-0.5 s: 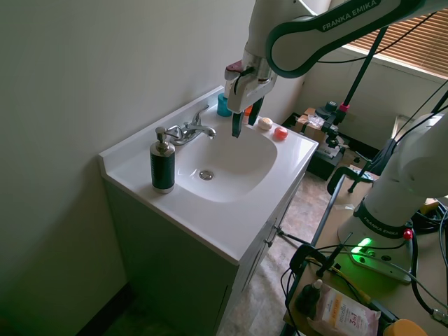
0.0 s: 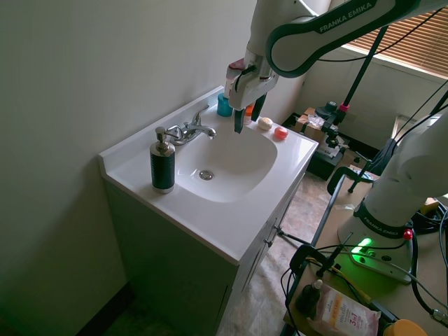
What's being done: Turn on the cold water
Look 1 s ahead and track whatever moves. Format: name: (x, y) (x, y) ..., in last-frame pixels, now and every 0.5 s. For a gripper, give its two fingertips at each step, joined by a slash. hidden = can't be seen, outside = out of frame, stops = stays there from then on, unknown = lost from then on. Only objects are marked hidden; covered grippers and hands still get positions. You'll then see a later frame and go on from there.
robot gripper: (238, 132)/(253, 120) (218, 105)/(236, 94) (201, 103)/(220, 92)

